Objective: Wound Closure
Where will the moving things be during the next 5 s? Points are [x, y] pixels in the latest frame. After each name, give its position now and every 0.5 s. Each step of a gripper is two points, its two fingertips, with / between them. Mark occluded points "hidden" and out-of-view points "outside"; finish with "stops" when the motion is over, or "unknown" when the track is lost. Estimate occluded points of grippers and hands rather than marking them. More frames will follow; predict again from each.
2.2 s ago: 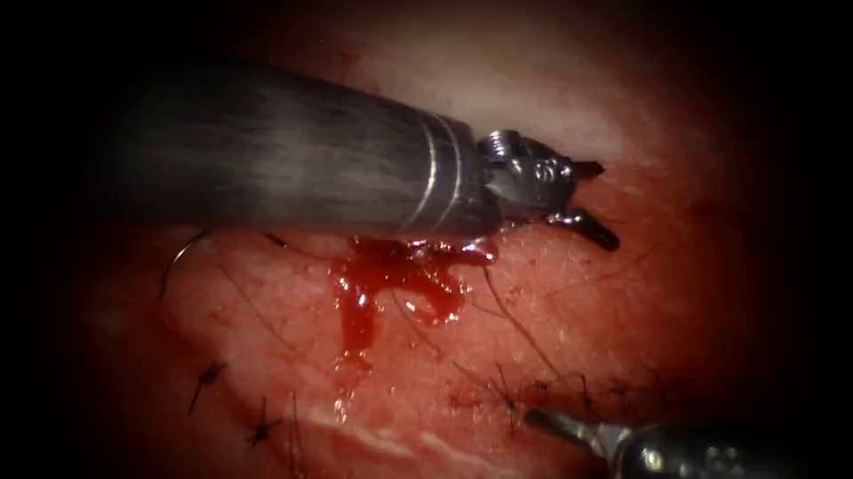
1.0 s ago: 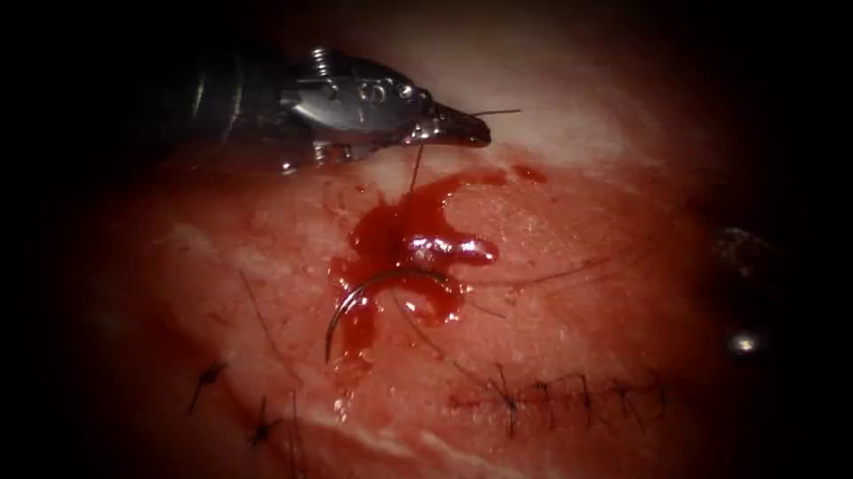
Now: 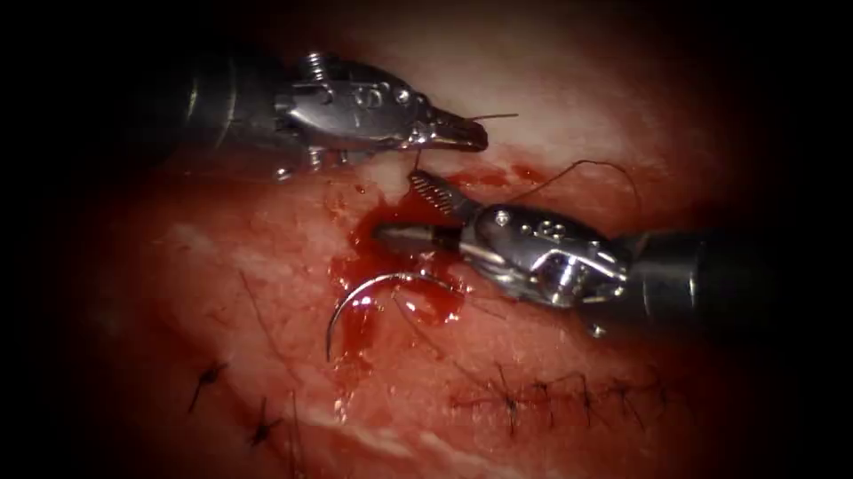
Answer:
thin dark suture thread: [486, 237] [458, 229] [445, 226] [448, 226] [436, 240] [413, 262] [471, 279] [530, 296] [563, 289] [566, 283] [566, 282]
left gripper: [485, 133]/[485, 145] [488, 135]/[488, 148] [489, 137]/[490, 149] [489, 137]/[489, 150] [450, 137]/[451, 151] [386, 137]/[388, 152] [314, 124]/[323, 174] [242, 110]/[259, 197] [141, 114]/[166, 220] [136, 151]/[135, 247] [298, 168]/[295, 286]
right gripper: [412, 174]/[375, 236] [372, 171]/[332, 225] [355, 171]/[316, 226] [356, 176]/[319, 231] [359, 183]/[321, 237] [365, 194]/[325, 249] [450, 206]/[411, 263] [535, 218]/[497, 277] [562, 227]/[525, 286] [552, 232]/[515, 292] [564, 238]/[528, 298]

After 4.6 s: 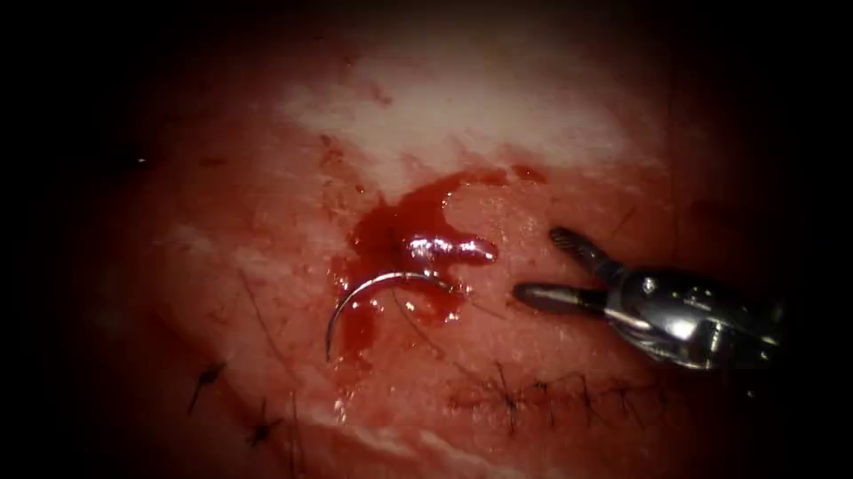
curved suture needle: [380, 298] [380, 298] [371, 292] [363, 287] [355, 281] [350, 261] [346, 241] [374, 265] [386, 288] [392, 297] [403, 305]
thin dark suture thread: [566, 282] [566, 282] [562, 289] [558, 296] [553, 303] [548, 291] [542, 278] [552, 280] [561, 295] [565, 301] [574, 307]
left gripper: [141, 160]/[133, 253] [337, 170]/[336, 294] [338, 201]/[336, 288] [339, 232]/[336, 282] [340, 263]/[336, 275] [347, 243]/[344, 258] [353, 224]/[353, 240] [388, 251]/[387, 267] [405, 272]/[402, 287] [410, 282]/[406, 296] [420, 279]/[420, 314]
right gripper: [550, 233]/[513, 293] [568, 239]/[532, 299] [562, 241]/[526, 302] [557, 243]/[521, 305] [552, 245]/[516, 307] [507, 263]/[473, 332] [463, 281]/[430, 356] [462, 261]/[426, 335] [447, 240]/[400, 309] [455, 230]/[407, 284] [433, 243]/[419, 261]

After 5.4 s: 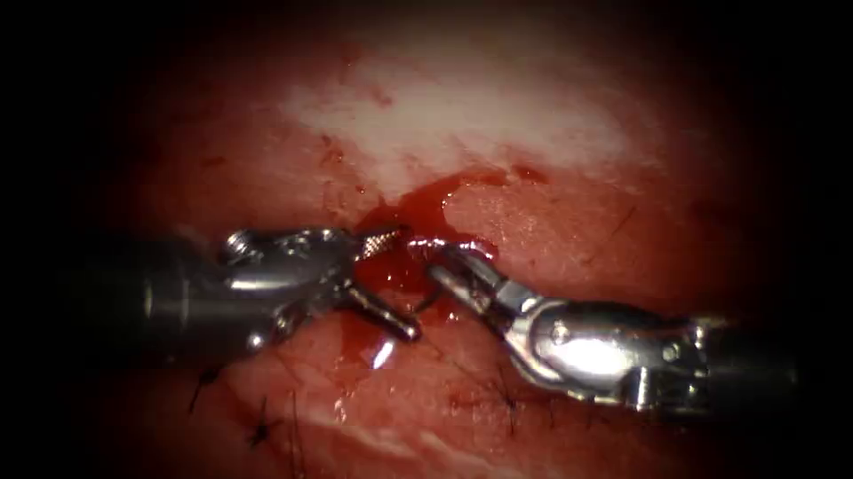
curved suture needle: [417, 310] [479, 266] [475, 237] [443, 223] [437, 216] [445, 215] [446, 226] [445, 259] [446, 286] [452, 293] [457, 301]
thin dark suture thread: [580, 310] [590, 266] [577, 268] [565, 269] [563, 275] [568, 284] [576, 311] [596, 353] [614, 373] stops
left gripper: [407, 233]/[417, 334] [461, 285]/[468, 321] [460, 297]/[462, 312] [457, 303]/[461, 321] [456, 307]/[461, 326] [457, 309]/[461, 327] [457, 309]/[460, 326] [454, 309]/[456, 325] [451, 309]/[453, 325] stops
right gripper: [444, 251]/[431, 270] [476, 201]/[467, 227] [456, 177]/[450, 201] [418, 171]/[414, 193] [409, 168]/[407, 189] [417, 165]/[415, 186] [419, 178]/[418, 198] [417, 220]/[416, 239] [419, 254]/[416, 271] [426, 263]/[423, 278] [433, 272]/[429, 286]

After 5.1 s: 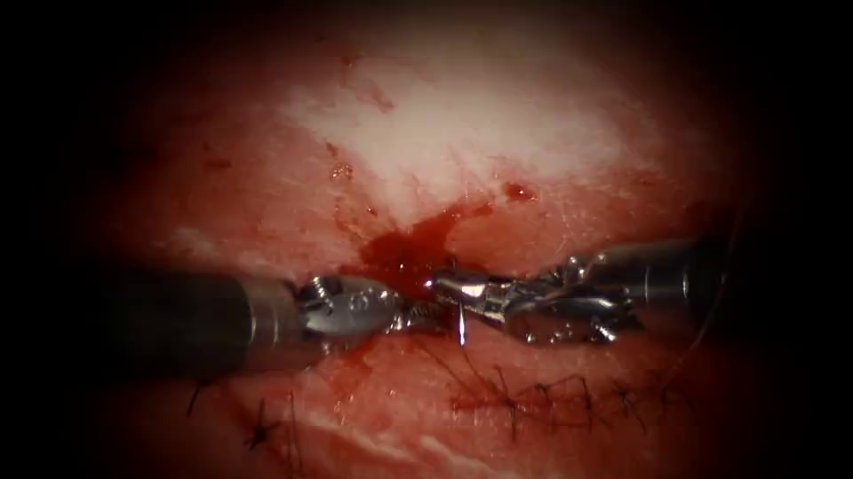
curved suture needle: [458, 302] [460, 302] [466, 297] [476, 280] [477, 267] [469, 236] [469, 215] [471, 202] [470, 191] [470, 183] [460, 207]
thin dark suture thread: [620, 373] [613, 379] [612, 379] [606, 378] [603, 360] [586, 295] [576, 263] [581, 231] [602, 167] [596, 118] [576, 102]
right gripper: [435, 274]/[431, 287] [440, 269]/[436, 286] [448, 261]/[444, 279] [452, 239]/[449, 258] [454, 226]/[450, 245] [460, 199]/[454, 219] [467, 181]/[460, 202] [468, 169]/[461, 189] [461, 155]/[455, 174] [456, 147]/[450, 165] [444, 169]/[439, 185]

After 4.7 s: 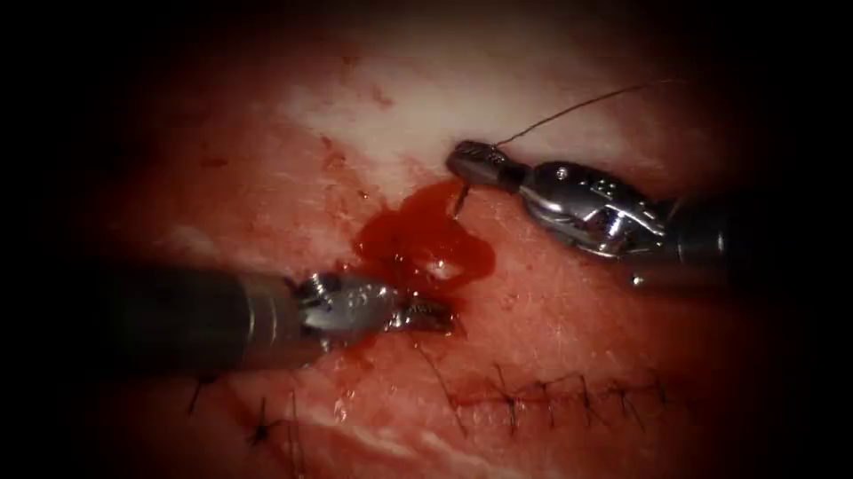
curved suture needle: [471, 181] [453, 225] [440, 259] [444, 258] [449, 257] [450, 262] [449, 268] [449, 268] [449, 266] [451, 276] [453, 288]
thin dark suture thread: [586, 102] [569, 102] [554, 99] [543, 83] [533, 67] [534, 70] [539, 78] [540, 80] [540, 80] [542, 97] [544, 118]
left gripper: [450, 310]/[453, 327] [448, 309]/[450, 327] [447, 309]/[448, 326] [448, 309]/[450, 326] [450, 309]/[453, 326] [450, 308]/[451, 336] [449, 306]/[448, 349] [444, 293]/[443, 334] [456, 293]/[446, 347] [466, 304]/[456, 352] [473, 316]/[467, 352]
right gripper: [454, 146]/[448, 164] [437, 184]/[432, 200] [424, 212]/[420, 227] [426, 202]/[422, 218] [428, 191]/[424, 208] [474, 184]/[460, 212] [531, 177]/[505, 219] [525, 178]/[502, 226] [520, 179]/[497, 229] [514, 194]/[494, 241] [506, 212]/[491, 257]

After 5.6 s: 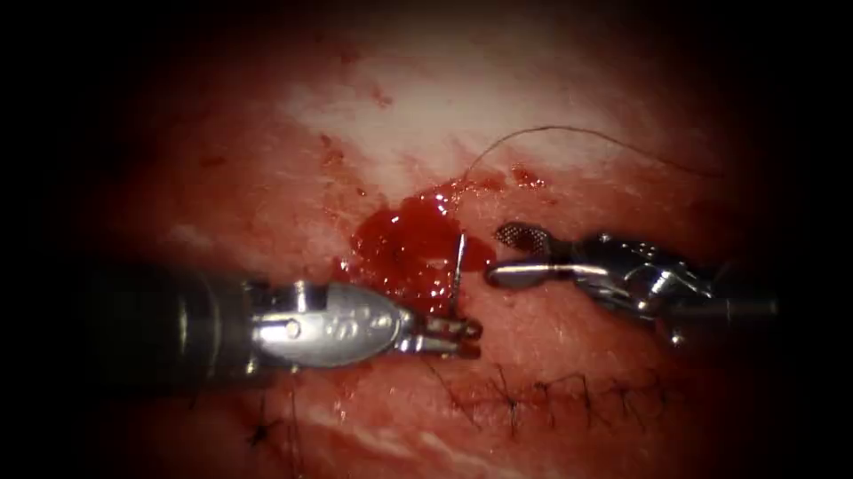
curved suture needle: [456, 302] [453, 249] [469, 273] [477, 282] [481, 295] [484, 298] [494, 286] [482, 281] [481, 279] [477, 276] [475, 274]
thin dark suture thread: [546, 144] [435, 192] [446, 204] [452, 208] [452, 210] [452, 210] [461, 213] stops
left gripper: [481, 330]/[480, 353] [478, 297]/[477, 319] [494, 318]/[492, 341] [501, 327]/[498, 349] [512, 345]/[509, 366] [468, 216]/[486, 392] [417, 295]/[417, 307] [432, 250]/[431, 261] [433, 258]/[431, 269] [438, 253]/[435, 263] [443, 249]/[439, 258]
right gripper: [497, 233]/[486, 275] [494, 242]/[493, 278] [488, 232]/[490, 261] [471, 236]/[469, 265] [457, 246]/[457, 261] [457, 247]/[457, 261] [475, 226]/[475, 239] [467, 220]/[468, 234] [467, 220]/[467, 234] [463, 213]/[463, 228] [460, 208]/[460, 222]

